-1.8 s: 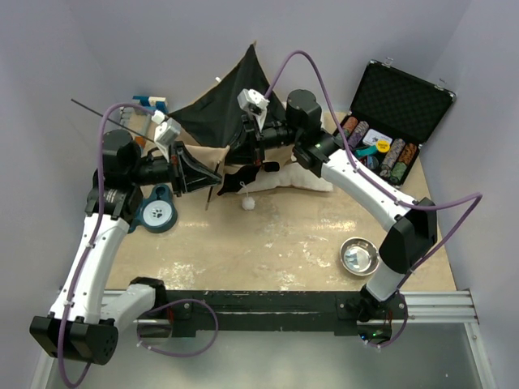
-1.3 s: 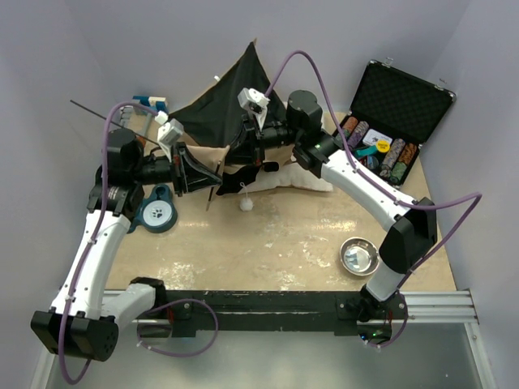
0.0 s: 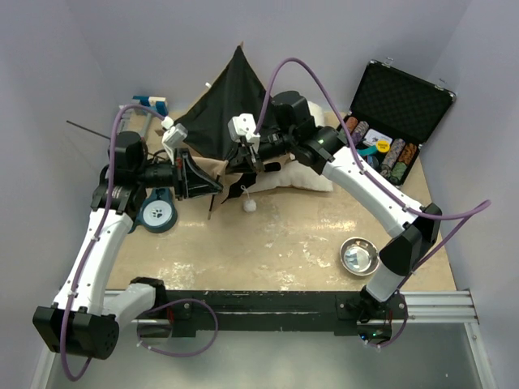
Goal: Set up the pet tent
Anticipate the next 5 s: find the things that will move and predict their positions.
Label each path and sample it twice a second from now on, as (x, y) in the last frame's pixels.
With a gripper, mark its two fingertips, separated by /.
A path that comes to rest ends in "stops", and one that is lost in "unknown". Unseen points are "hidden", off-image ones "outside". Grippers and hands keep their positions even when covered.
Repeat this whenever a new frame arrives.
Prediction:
tan and black pet tent: (229, 135) (224, 138) (222, 138) (223, 137) (222, 137) (228, 132) (242, 126) (259, 122) (261, 122) stops
robot's left gripper: (222, 187)/(222, 187) (224, 188)/(224, 188) (224, 167)/(224, 167) (223, 119)/(223, 119) (234, 120)/(234, 120) (158, 77)/(172, 98) (88, 79)/(111, 98) (67, 98)/(85, 106) (164, 153)/(169, 164) (189, 148)/(189, 161) (202, 149)/(200, 163)
robot's right gripper: (219, 172)/(219, 171) (213, 175)/(212, 175) (227, 170)/(226, 137) (236, 148)/(249, 109) (218, 141)/(223, 132) (257, 107)/(257, 107) (306, 102)/(307, 102) (338, 94)/(338, 94) (345, 100)/(346, 100) stops

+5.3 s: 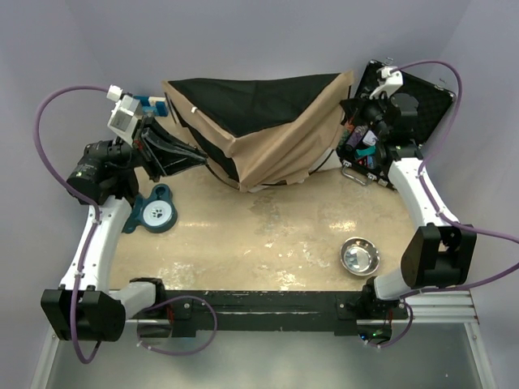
tan and black pet tent: (259, 128) (261, 129) (263, 127) (267, 124) (267, 125) (268, 127) (267, 127) (267, 129) (270, 137) (271, 139) (271, 142)
robot's left gripper: (206, 157)/(206, 157) (207, 155)/(207, 155) (207, 149)/(207, 149) (205, 129)/(205, 129) (213, 132)/(213, 132) (219, 135)/(219, 135) (221, 131)/(221, 131) (228, 136)/(228, 136) (232, 143)/(232, 143) (233, 151)/(233, 151) (237, 154)/(237, 154)
robot's right gripper: (342, 102)/(343, 102) (334, 115)/(360, 103) (340, 147)/(363, 126) (356, 125)/(388, 109) (303, 123)/(321, 90) (249, 141)/(250, 111) (244, 149)/(241, 130) (234, 145)/(234, 145) (231, 130)/(231, 130) (238, 124)/(238, 124) (237, 133)/(237, 132)

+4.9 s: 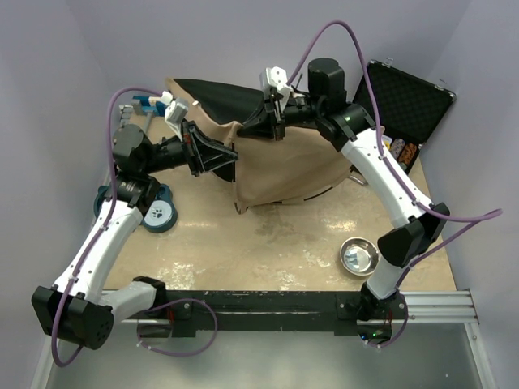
robot's left gripper: (237, 154)/(237, 154) (237, 156)/(237, 156) (236, 156)/(236, 156) (236, 156)/(236, 156) (236, 164)/(236, 164) (235, 179)/(236, 181) (237, 180)/(237, 180) (241, 181)/(241, 181) (242, 178)/(242, 178) (242, 166)/(242, 166) (258, 177)/(258, 177)
robot's right gripper: (237, 132)/(237, 132) (238, 135)/(238, 135) (237, 137)/(237, 136) (234, 148)/(234, 147) (238, 152)/(238, 152) (236, 155)/(236, 155) (237, 156)/(237, 156) (239, 159)/(239, 158) (241, 169)/(239, 162) (251, 157)/(253, 127) (250, 145)/(256, 113)

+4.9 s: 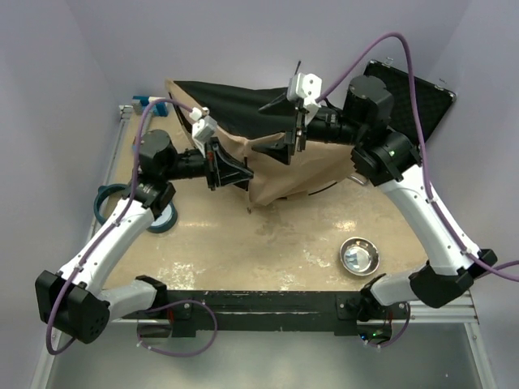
tan and black pet tent: (271, 141) (273, 145) (274, 147) (275, 131) (275, 125) (275, 124) (279, 120) (282, 117) (282, 115) (291, 115) (300, 121)
robot's left gripper: (253, 173)/(253, 173) (261, 185)/(261, 185) (260, 192)/(260, 192) (253, 153)/(253, 153) (251, 138)/(251, 138) (251, 135)/(251, 135) (251, 130)/(251, 131) (245, 132)/(247, 137) (174, 146)/(185, 156) (168, 127)/(180, 130) (192, 91)/(202, 96)
robot's right gripper: (253, 145)/(259, 111) (255, 160)/(256, 150) (262, 169)/(266, 144) (300, 164)/(311, 142) (267, 190)/(272, 178) (243, 193)/(250, 180) (247, 191)/(249, 188) (244, 183)/(244, 183) (287, 171)/(287, 171) (331, 161)/(331, 160) (345, 167)/(346, 167)

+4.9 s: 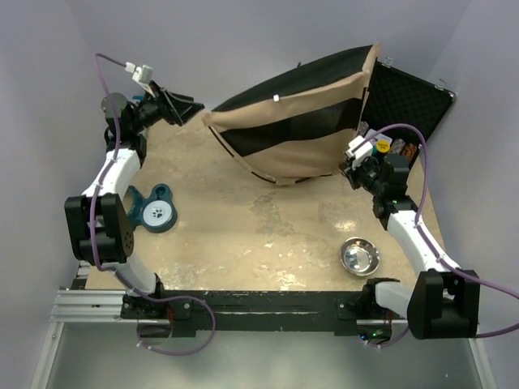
tan and black pet tent: (300, 120) (300, 128) (297, 126) (287, 116) (272, 102) (275, 97) (282, 97) (284, 106) (290, 119) (296, 147) (298, 165)
robot's left gripper: (193, 99)/(203, 104) (232, 93)/(241, 95) (258, 124)/(267, 124) (261, 128)/(261, 128) (229, 130)/(229, 130) (229, 132)/(229, 132) (229, 126)/(229, 126) (227, 122)/(227, 122) (233, 122)/(233, 122) (243, 123)/(243, 123) (247, 125)/(247, 125)
robot's right gripper: (343, 165)/(343, 165) (343, 175)/(344, 174) (343, 176)/(343, 175) (347, 150)/(347, 150) (296, 127)/(303, 117) (312, 131)/(331, 119) (331, 137)/(350, 123) (340, 167)/(359, 144) (296, 107)/(323, 72) (225, 92)/(248, 62) (248, 87)/(262, 76)

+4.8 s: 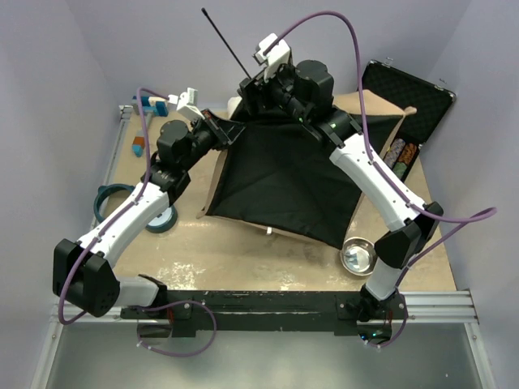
tan and black pet tent: (296, 166) (300, 166) (297, 173) (292, 175) (284, 170) (261, 144) (264, 161) (264, 169) (266, 171) stops
robot's left gripper: (244, 124)/(244, 124) (232, 124)/(242, 125) (196, 66)/(211, 82) (212, 28)/(225, 44) (222, 33)/(222, 33) (156, 47)/(156, 47) (197, 104)/(197, 104) (201, 109)/(201, 109) (208, 113)/(208, 113) (216, 121)/(216, 121) (220, 128)/(220, 128)
robot's right gripper: (239, 90)/(264, 69) (255, 86)/(255, 85) (256, 93)/(256, 93) (255, 97)/(255, 97) (254, 98)/(254, 97) (240, 77)/(240, 77) (232, 130)/(232, 122) (260, 131)/(268, 98) (229, 136)/(236, 117) (222, 135)/(225, 123) (220, 142)/(220, 142)

